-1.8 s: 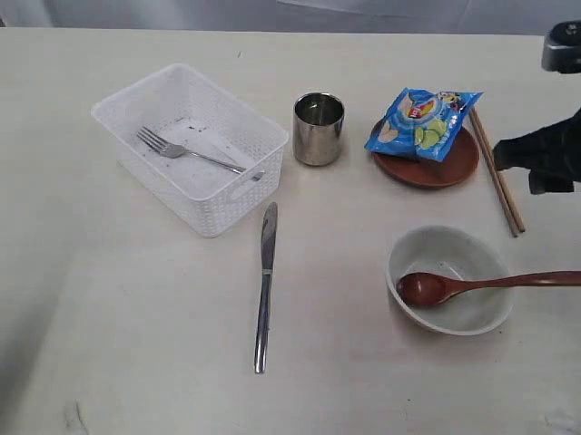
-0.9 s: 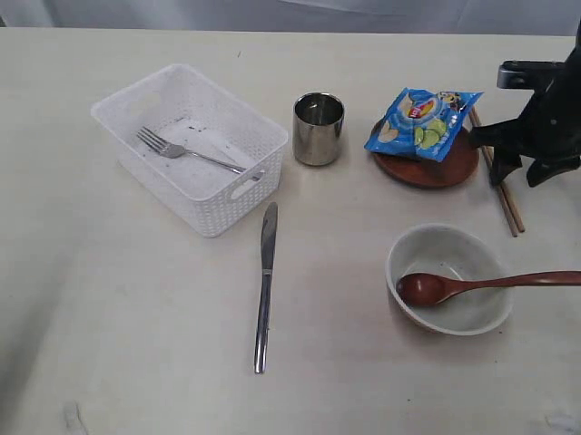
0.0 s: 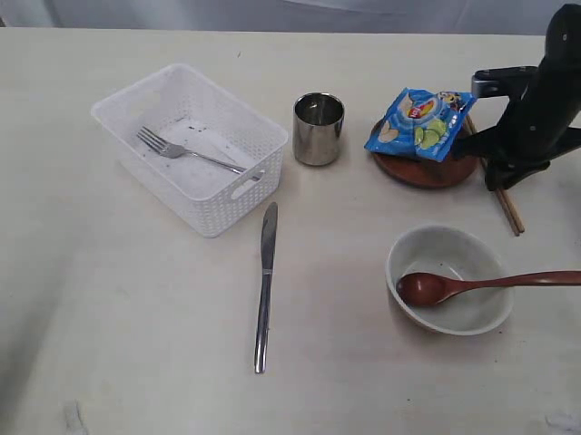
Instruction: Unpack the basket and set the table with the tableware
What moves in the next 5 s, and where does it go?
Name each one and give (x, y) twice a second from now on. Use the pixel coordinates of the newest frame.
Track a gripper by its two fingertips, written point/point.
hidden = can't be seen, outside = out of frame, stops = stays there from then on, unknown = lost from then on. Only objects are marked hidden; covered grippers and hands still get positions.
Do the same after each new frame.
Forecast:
pair of wooden chopsticks: (494, 173) (495, 177) (498, 175) (501, 176) (502, 174) (513, 142) (500, 163) (465, 246) (457, 276) stops
robot's right gripper: (491, 191)/(503, 190) (500, 188)/(504, 188) (506, 181)/(506, 181) (491, 182)/(524, 179) (499, 186)/(510, 185) (512, 153)/(524, 152) (505, 148)/(518, 149) (444, 274)/(459, 275) (449, 283)/(464, 284) (448, 282)/(463, 283) (433, 290)/(478, 293)

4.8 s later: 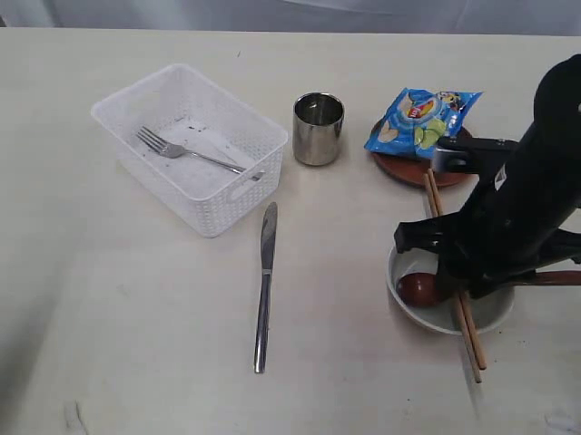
robot's right gripper: (439, 289)/(472, 291) (433, 279)/(478, 281) (401, 165)/(445, 166) (245, 67)/(285, 65) (178, 121)/(209, 107) (179, 169)/(201, 148) (206, 167)/(209, 164) (195, 148)/(199, 143) (186, 162)/(204, 143) (187, 135)/(187, 135) (168, 161)/(196, 137)

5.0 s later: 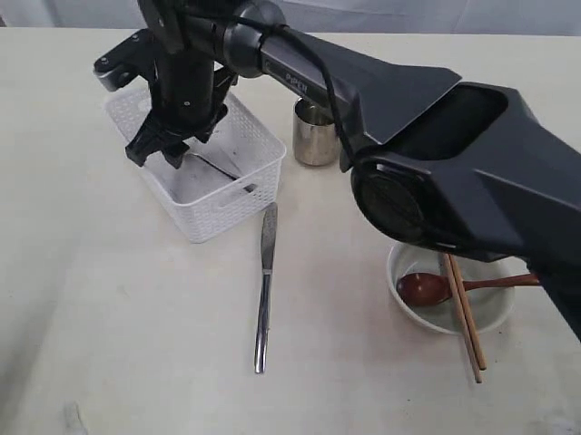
white plastic basket: (194, 154) (193, 153) (183, 158) (170, 167) (174, 163) (177, 160) (175, 166) (177, 167) (177, 166) (178, 166) (147, 179)
metal fork: (198, 157) (196, 156) (188, 161) (178, 169) (180, 167) (182, 166) (181, 168) (183, 168) (184, 167) (184, 167) (152, 183)
robot's right gripper: (168, 161)/(196, 137) (190, 167)/(214, 150) (152, 183)/(176, 166) (134, 164)/(151, 139) (166, 167)/(180, 143) (200, 199)/(214, 177) (204, 186)/(208, 178) (194, 161)/(194, 161) (154, 172)/(172, 152) (167, 179)/(170, 176) (105, 144)/(107, 143)

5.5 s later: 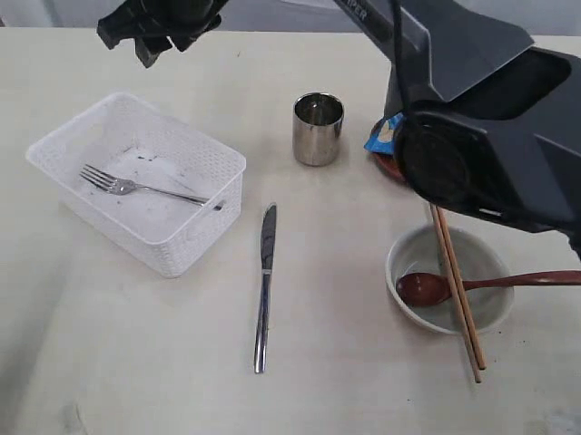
white plastic basket: (139, 183) (139, 183) (141, 179) (127, 62) (141, 59) hidden hidden (123, 59) (147, 97) (111, 113) (138, 128)
metal fork: (144, 188) (144, 188) (147, 186) (133, 63) (150, 63) hidden hidden (113, 86) (152, 139) (113, 161) (141, 176)
robot's right gripper: (138, 60)/(173, 45) (189, 137)/(227, 113) (203, 161)/(207, 158) outside (170, 8)/(170, 6) outside outside outside (182, 54)/(182, 52) (153, 63)/(153, 61) (172, 101)/(162, 43)

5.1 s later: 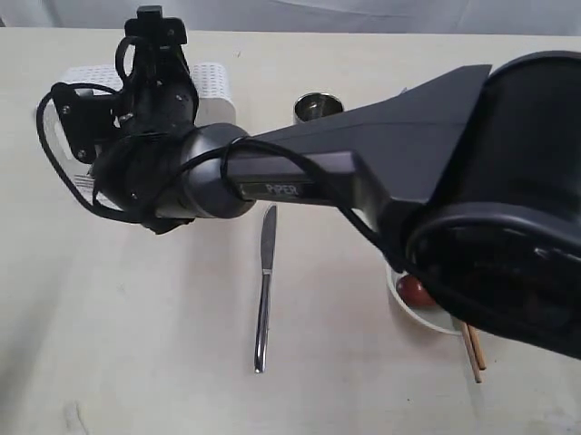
white plastic basket: (143, 131) (145, 130) (146, 130) (147, 129) (141, 128) (146, 125) (155, 117) (159, 109) (151, 138) (183, 136) (182, 133)
metal fork: (147, 179) (149, 169) (150, 167) (150, 167) (145, 164) (150, 159) (162, 153) (167, 148) (164, 179) (182, 173) (180, 172)
robot's right gripper: (177, 102)/(164, 26) (176, 100)/(191, 80) (102, 202)/(127, 173) (83, 203)/(117, 166) (91, 185)/(123, 153) (130, 176)/(130, 176) (148, 167)/(182, 129) (160, 154)/(163, 149) (118, 186)/(124, 179) (69, 145)/(101, 97) (180, 137)/(190, 78)

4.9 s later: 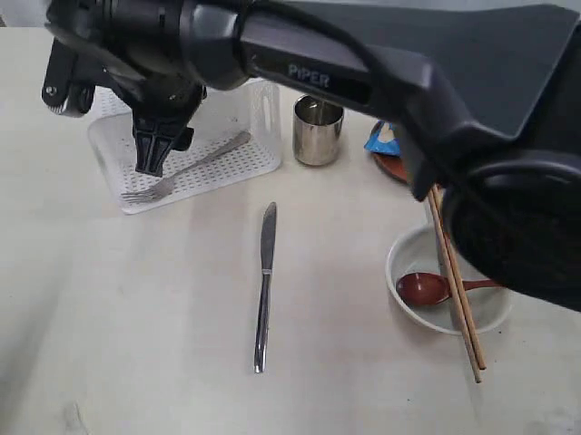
white plastic basket: (183, 136) (177, 123) (143, 85) (99, 57) (106, 71) (129, 110) (142, 131) stops
metal fork: (182, 173) (176, 166) hidden hidden (310, 302) (308, 300) (307, 299) (307, 299) (307, 299) (315, 292) (300, 247)
robot's right gripper: (178, 137)/(189, 87) (155, 115)/(155, 62) (120, 10)/(121, 8) outside outside (150, 33)/(165, 25) outside (281, 209)/(327, 181) (279, 308)/(312, 264) (318, 296)/(320, 292) (298, 239)/(297, 235)

